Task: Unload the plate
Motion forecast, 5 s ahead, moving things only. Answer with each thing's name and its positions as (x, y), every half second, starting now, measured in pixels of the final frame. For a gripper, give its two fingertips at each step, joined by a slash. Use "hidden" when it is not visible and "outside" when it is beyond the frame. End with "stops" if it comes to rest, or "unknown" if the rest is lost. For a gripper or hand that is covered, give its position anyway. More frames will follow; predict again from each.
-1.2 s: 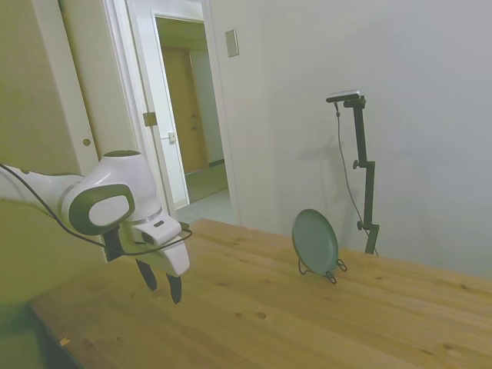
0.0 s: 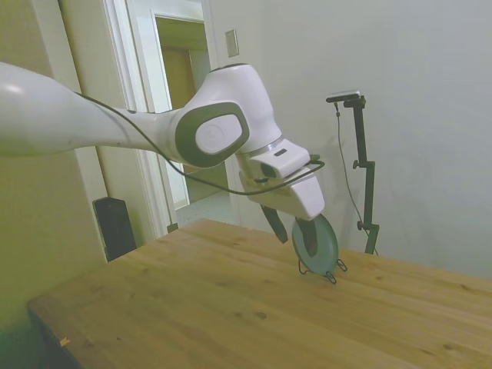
green plate: (315, 242) (315, 242) (315, 242) (315, 242) (315, 242) (315, 242) (315, 242) (315, 242) (316, 239) (320, 230) (323, 221)
black wire plate stand: (320, 257) (320, 257) (320, 257) (320, 257) (320, 257) (320, 257) (320, 257) (320, 257) (321, 258) (323, 262) (326, 265)
gripper: (311, 255)/(285, 242) (328, 238)/(302, 229) (352, 233)/(327, 221) (343, 216)/(319, 205) (322, 214)/(301, 199) (315, 224)/(294, 209) (311, 228)/(291, 211) (309, 228)/(292, 214) (306, 225)/(298, 218) (304, 220)/(304, 220) (303, 198)/(303, 198)

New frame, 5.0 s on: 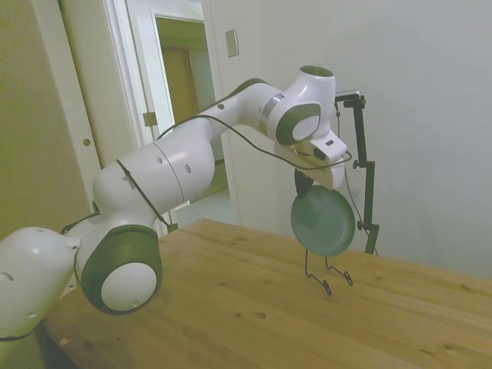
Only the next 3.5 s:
green plate: (323, 221) (291, 198) (263, 206) (251, 225) (244, 236) (235, 246) (225, 255) (229, 263)
gripper: (303, 198)/(303, 198) (277, 168)/(276, 168) (238, 178)/(238, 178) (234, 207)/(234, 207) (234, 208)/(234, 208) (219, 210)/(219, 210) (206, 238)/(206, 238) (207, 253)/(207, 253)

